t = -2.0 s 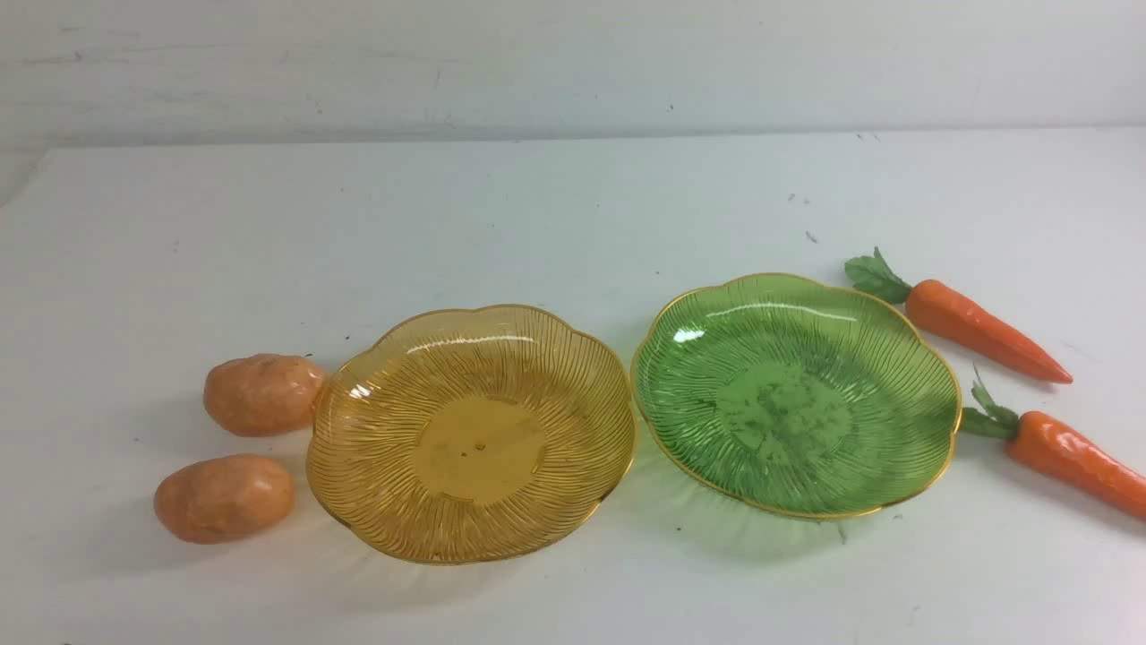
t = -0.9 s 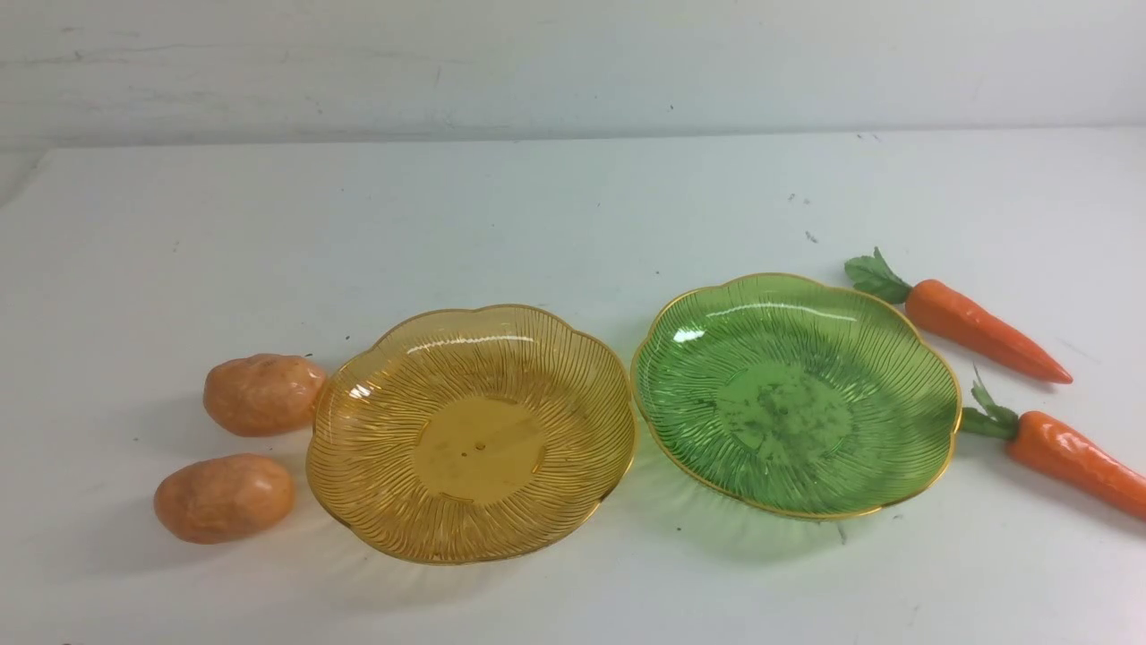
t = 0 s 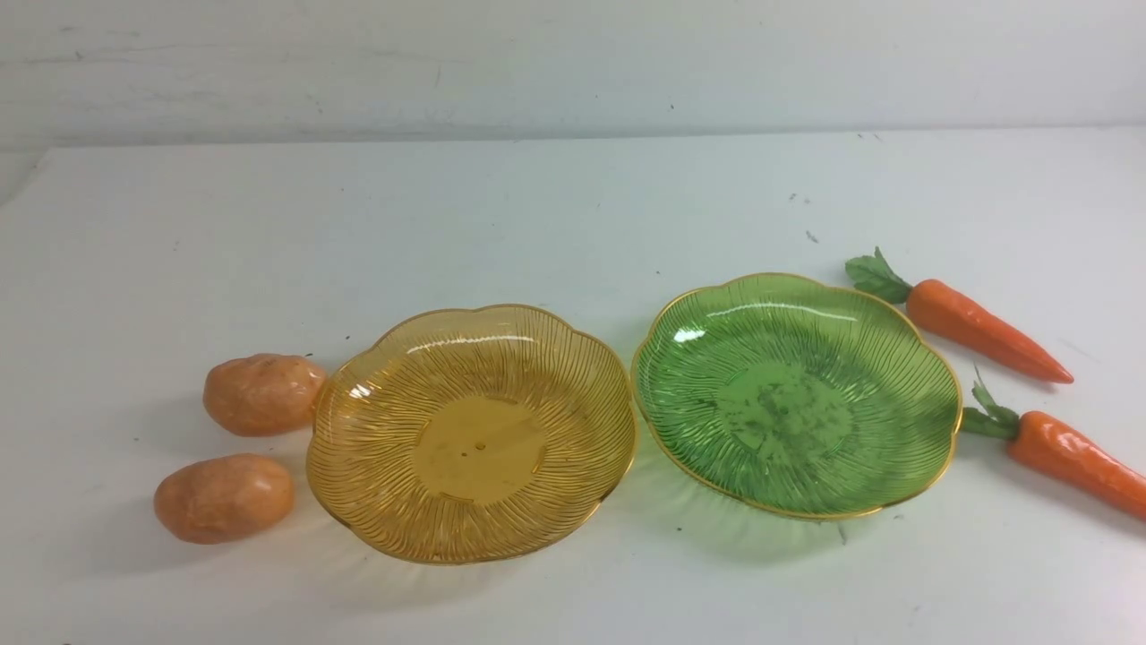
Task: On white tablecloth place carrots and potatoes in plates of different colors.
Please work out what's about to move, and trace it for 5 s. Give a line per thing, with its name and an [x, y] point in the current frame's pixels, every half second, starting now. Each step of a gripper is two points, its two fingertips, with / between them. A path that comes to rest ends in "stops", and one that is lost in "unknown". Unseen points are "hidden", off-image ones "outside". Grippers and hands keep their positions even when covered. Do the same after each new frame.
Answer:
orange carrot with green leaves: [1073, 457] [1073, 457] [1073, 457] [1073, 457] [1084, 427] [1142, 279] [867, 292] [768, 400] stops
orange carrot with green leaves: [960, 321] [960, 321] [960, 321] [960, 321] [960, 321] [960, 321] [960, 321] [960, 321] [960, 321] [960, 321] [969, 278]
robot's right gripper: outside outside outside [1074, 489]/[1136, 460] [1070, 513]/[1118, 478] outside [806, 361]/[839, 354] [783, 371]/[848, 339] [1010, 322]/[1025, 317] [953, 380]/[1017, 353] [981, 389]/[1005, 380]

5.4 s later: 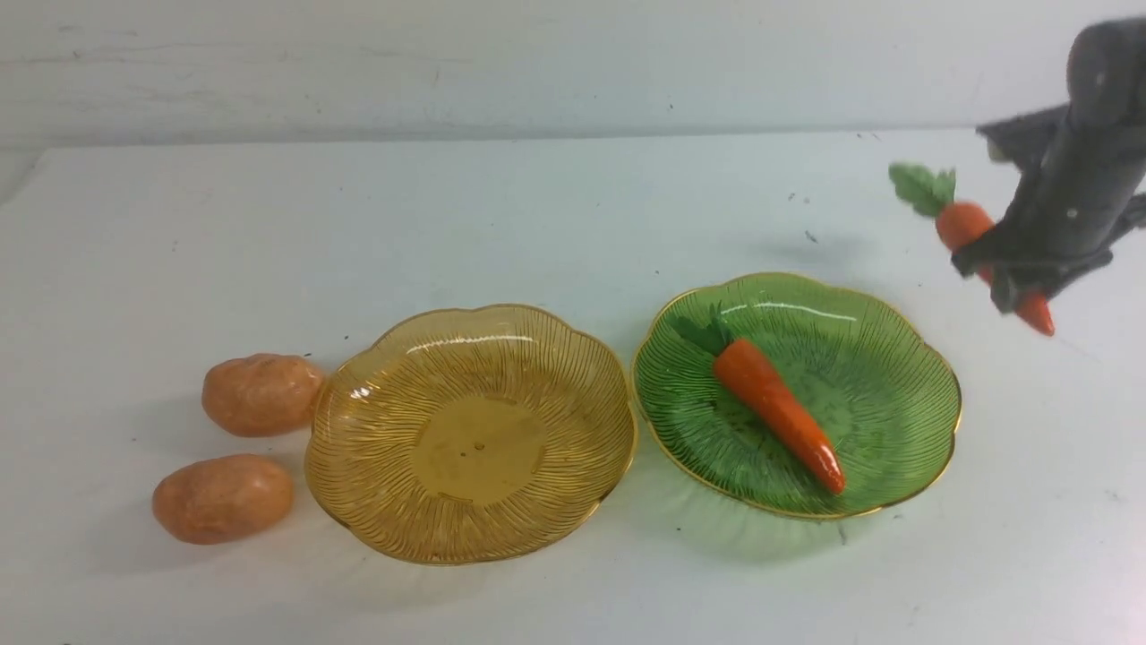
orange carrot with green leaves: [976, 244] [820, 222] [782, 348] stops
robot's left gripper: outside outside outside outside [141, 638]/[141, 638] outside [286, 560]/[286, 560] [192, 457]/[202, 461] [155, 448]/[232, 501] [194, 503]/[242, 549] [229, 427]/[285, 434]
robot's right gripper: [894, 217]/[921, 220] [795, 380]/[853, 376] [857, 228]/[920, 230] [1128, 285]/[1129, 285] outside outside outside [1131, 427]/[1131, 427] [1116, 458]/[1117, 458] stops

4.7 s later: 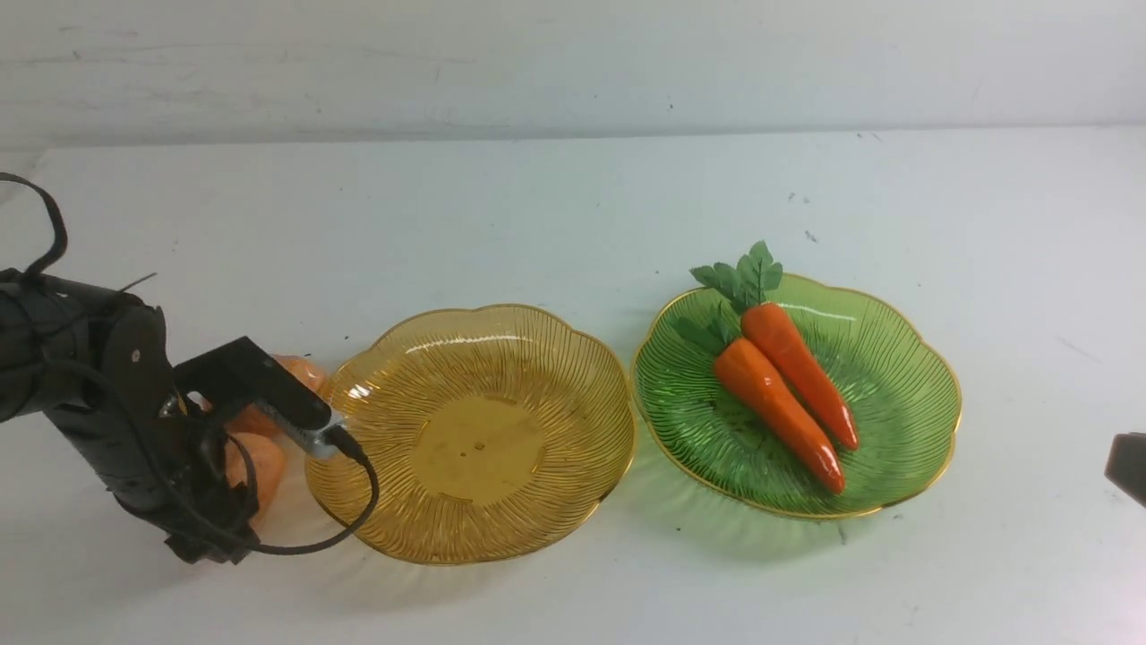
brown potato: [229, 489] [309, 438] [445, 427] [537, 487] [505, 463] [507, 468] [523, 486] stops
brown potato: [265, 394] [265, 394] [265, 394] [265, 394] [265, 394] [265, 394] [267, 396] [177, 358] [424, 355] [491, 387] [489, 400]
robot's left gripper: [163, 537]/[205, 568] [404, 434]/[455, 440] [419, 371]/[485, 397] [238, 331]/[243, 333] [233, 340]/[286, 387] [254, 371]/[293, 414] [169, 364]/[205, 389] [348, 305]/[391, 308] [438, 356]/[502, 366] [433, 309]/[482, 318] [443, 276]/[443, 276]
robot's right gripper: [1116, 458]/[1116, 458] [1115, 445]/[1115, 445] [1114, 444]/[1114, 444] [1111, 450]/[1111, 450] [1111, 448]/[1111, 448] [1111, 448]/[1111, 448] [1112, 445]/[1112, 445] [1112, 444]/[1112, 444] [1130, 503]/[1130, 503] outside outside

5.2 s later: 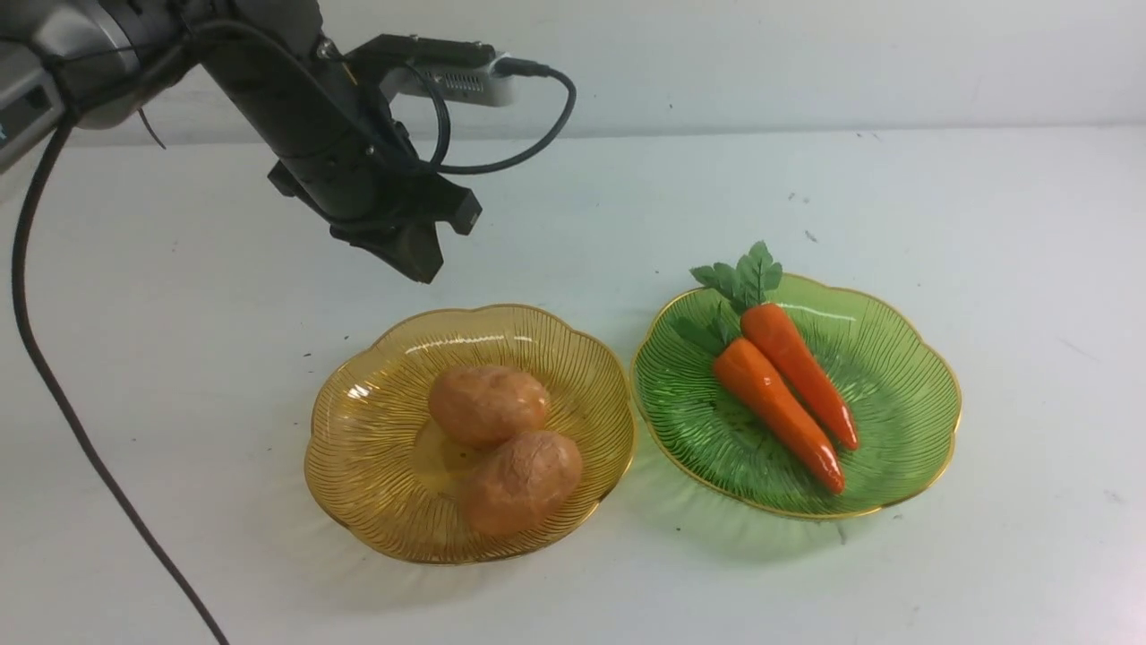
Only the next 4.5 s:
robot's left gripper: [443, 276]/[443, 276] [440, 277]/[440, 277] [430, 277]/[430, 277] [305, 343]/[305, 343] [55, 558]/[55, 558] outside [11, 572]/[11, 572] [59, 617]/[59, 617] outside outside

